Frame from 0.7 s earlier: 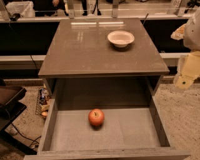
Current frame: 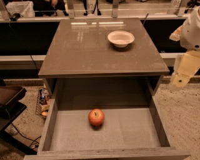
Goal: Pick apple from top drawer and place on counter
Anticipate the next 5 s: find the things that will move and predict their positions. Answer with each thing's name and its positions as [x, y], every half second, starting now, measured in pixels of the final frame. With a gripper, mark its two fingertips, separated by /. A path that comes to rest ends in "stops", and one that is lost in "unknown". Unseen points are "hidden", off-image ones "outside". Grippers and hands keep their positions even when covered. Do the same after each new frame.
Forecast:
red apple: [96, 117] [96, 117] [96, 117] [96, 117] [96, 117] [96, 117] [96, 117] [95, 119] [93, 120] [92, 120] [92, 117]
robot gripper: [170, 38]/[174, 88] [154, 60]/[156, 108] [137, 82]/[138, 128] [128, 81]/[124, 127] [122, 83]/[117, 128] [114, 90]/[109, 132] [104, 100]/[97, 139] [99, 106]/[93, 135] [94, 112]/[89, 131] [93, 112]/[88, 130] [92, 109]/[88, 128]

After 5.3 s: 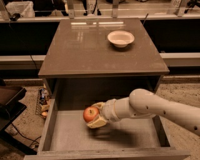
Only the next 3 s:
red apple: [92, 115] [89, 85] [85, 63] [81, 48] [77, 47] [71, 51] [68, 52]
robot gripper: [92, 107]/[87, 125] [90, 78]/[83, 96] [86, 56]/[79, 72] [81, 43]/[74, 56] [77, 42]/[70, 53] [72, 47]/[65, 58] [69, 47]/[62, 59]

